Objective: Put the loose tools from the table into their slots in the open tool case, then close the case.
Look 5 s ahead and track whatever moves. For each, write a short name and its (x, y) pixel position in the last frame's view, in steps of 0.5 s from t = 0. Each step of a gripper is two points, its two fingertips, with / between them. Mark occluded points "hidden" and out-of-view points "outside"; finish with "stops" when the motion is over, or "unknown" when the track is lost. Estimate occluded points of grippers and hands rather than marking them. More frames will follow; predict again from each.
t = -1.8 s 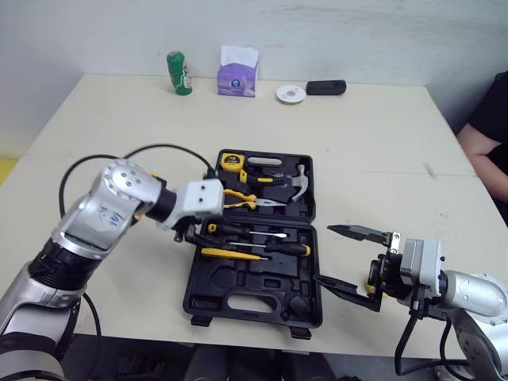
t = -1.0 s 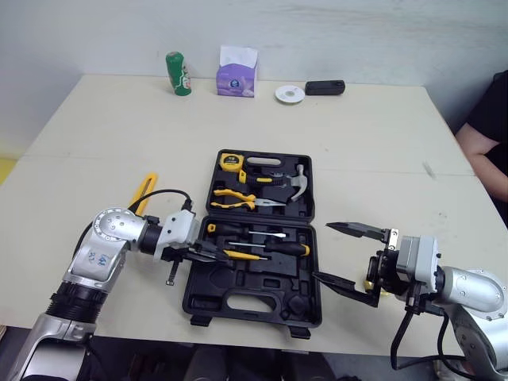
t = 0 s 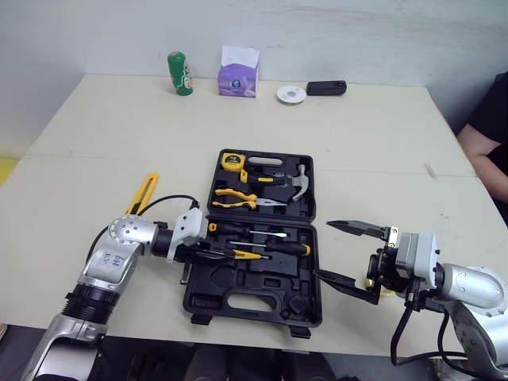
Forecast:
left gripper: (236, 252)/(234, 257) (236, 250)/(234, 255) (237, 247)/(233, 253) (158, 248)/(158, 252) (59, 250)/(64, 251) outside outside (82, 187)/(113, 193) (106, 193)/(140, 208) (118, 191)/(148, 206) (129, 202)/(137, 206)
right gripper: (325, 222)/(313, 271) (327, 224)/(313, 273) (328, 226)/(314, 274) outside outside outside outside (429, 185)/(395, 221) (362, 180)/(341, 227) (345, 182)/(326, 230) (341, 182)/(321, 230)

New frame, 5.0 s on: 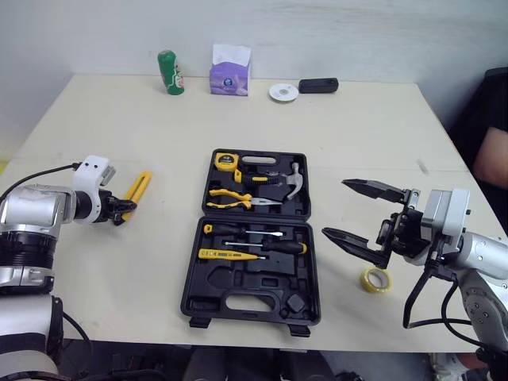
yellow utility knife: (133, 198) (189, 164) (245, 241) (254, 268) (256, 278) (255, 276) (255, 278) (256, 280) stops
left gripper: (129, 202)/(137, 206) (179, 164)/(189, 180) (236, 233)/(233, 254) (240, 262)/(240, 278) (240, 273)/(241, 287) (239, 272)/(241, 287) (255, 264)/(251, 287) (271, 258)/(265, 272) (273, 261)/(269, 267) (270, 269)/(267, 275) (268, 277)/(265, 283)
right gripper: (341, 182)/(321, 230) (348, 205)/(333, 252) (362, 221)/(347, 268) (364, 243)/(351, 291) (364, 246)/(350, 294) (363, 237)/(348, 286) (360, 232)/(345, 280) (359, 232)/(343, 278) (361, 234)/(345, 279) (363, 234)/(346, 278) (365, 234)/(347, 278)

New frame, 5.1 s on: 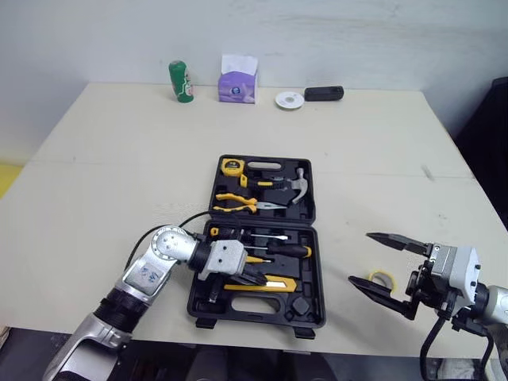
yellow tape roll: (381, 284) (380, 283) (378, 283) (376, 282) (377, 283) (381, 286) (382, 285) (382, 284) (375, 277) (367, 271) (331, 278)
left gripper: (268, 279)/(264, 284) (211, 192)/(222, 224) (58, 215)/(92, 229) (65, 202)/(99, 217) (188, 199)/(200, 234) (248, 214)/(245, 261) (254, 223)/(251, 273) (259, 231)/(256, 282) (261, 232)/(257, 285) (263, 234)/(258, 288) (261, 238)/(255, 294)
right gripper: (366, 234)/(348, 278) (475, 232)/(433, 263) outside outside (481, 236)/(439, 266) (399, 269)/(386, 311) (391, 277)/(381, 310) (383, 283)/(377, 307) (374, 278)/(370, 296) (366, 273)/(363, 285) (331, 281)/(329, 292)

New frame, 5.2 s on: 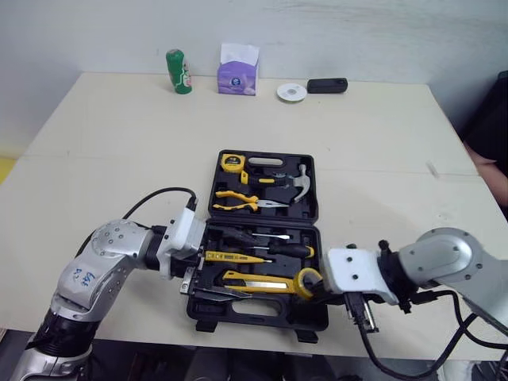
yellow tape roll: (310, 284) (303, 298) (302, 308) (301, 303) (298, 303) stops
left gripper: (258, 240)/(253, 296) (254, 255)/(246, 310) (252, 258)/(245, 313) (252, 257)/(245, 312) (252, 254)/(245, 308) (252, 253)/(246, 306) (251, 254)/(245, 306) (245, 257)/(238, 309) (240, 255)/(233, 308) (237, 259)/(229, 310) (234, 253)/(229, 303)
right gripper: (310, 287)/(308, 299) (304, 302)/(305, 314) (302, 312)/(304, 324) (302, 306)/(302, 318) (299, 306)/(301, 318) (299, 307)/(301, 318) (299, 306)/(303, 322) (298, 298)/(305, 327) (287, 302)/(288, 310) (280, 310)/(281, 317) (280, 306)/(280, 313)

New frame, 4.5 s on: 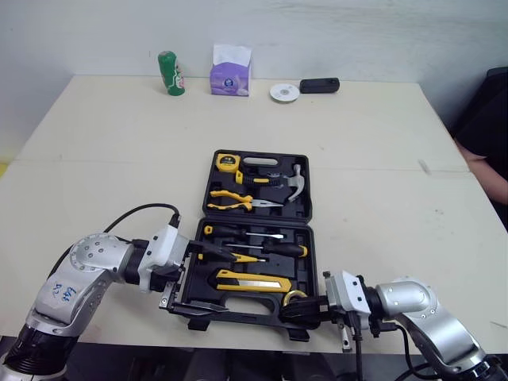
black tool case: (252, 241) (253, 242) (253, 243) (253, 242) (253, 242) (254, 241) (257, 236) (258, 229) (257, 229) (257, 227) (256, 225)
yellow voltage tester pen: (230, 256) (231, 257) (231, 257) (231, 257) (230, 257) (231, 256) (235, 251) (236, 244) (234, 244) stops
yellow utility knife: (250, 282) (250, 282) (250, 282) (250, 282) (250, 281) (251, 280) (254, 275) (255, 268) (253, 268) stops
yellow tape roll: (297, 305) (297, 305) (296, 306) (296, 305) (297, 304) (298, 304) (299, 298) (300, 291) stops
left gripper: (237, 259)/(229, 310) (234, 253)/(229, 303) (232, 247)/(229, 297) (219, 236)/(219, 270) (203, 224)/(205, 239) (198, 215)/(201, 219) (206, 209)/(209, 213) (199, 205)/(205, 212) (189, 190)/(197, 199) (205, 173)/(208, 172) (216, 181)/(220, 175)
right gripper: (280, 310)/(281, 317) (280, 306)/(280, 313) (279, 302)/(280, 309) (293, 277)/(292, 283) (309, 246)/(307, 251) (317, 226)/(314, 230) (313, 220)/(312, 225) (323, 214)/(318, 224) (332, 199)/(324, 209) (317, 183)/(314, 183) (308, 189)/(304, 186)

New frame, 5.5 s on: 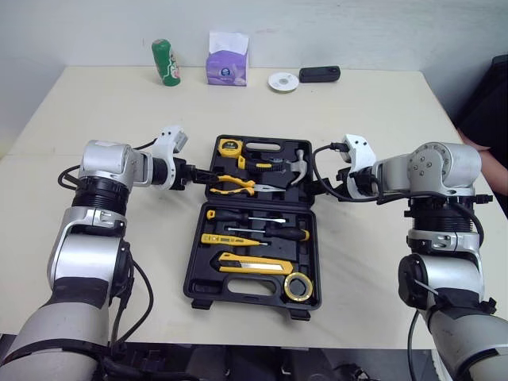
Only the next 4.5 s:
black tool case: (256, 225) (257, 225) (259, 215) (263, 190) (260, 189) (253, 220) (254, 230) (256, 231) (256, 231) (257, 236)
yellow voltage tester pen: (233, 241) (235, 240) (236, 235) (238, 221) (236, 215) hidden hidden hidden hidden hidden
yellow utility knife: (252, 264) (253, 264) (255, 257) (256, 242) (252, 236) hidden hidden hidden hidden hidden
yellow tape roll: (298, 287) (299, 287) (301, 278) (301, 261) (294, 256) hidden hidden hidden hidden hidden
left gripper: (216, 182)/(220, 176) (217, 184)/(221, 180) (217, 181)/(220, 177) (215, 162)/(220, 163) (205, 158)/(211, 164) (178, 181)/(192, 194) (155, 192)/(173, 208) (167, 188)/(175, 196) (191, 198)/(193, 202) (197, 228)/(199, 233)
right gripper: (307, 190)/(303, 187) (308, 190)/(304, 187) (308, 183)/(304, 179) (314, 170)/(310, 169) (320, 171)/(314, 176) (342, 187)/(327, 204) (363, 217)/(347, 235) (354, 237)/(348, 245) (329, 235)/(327, 240) (316, 223)/(314, 228)

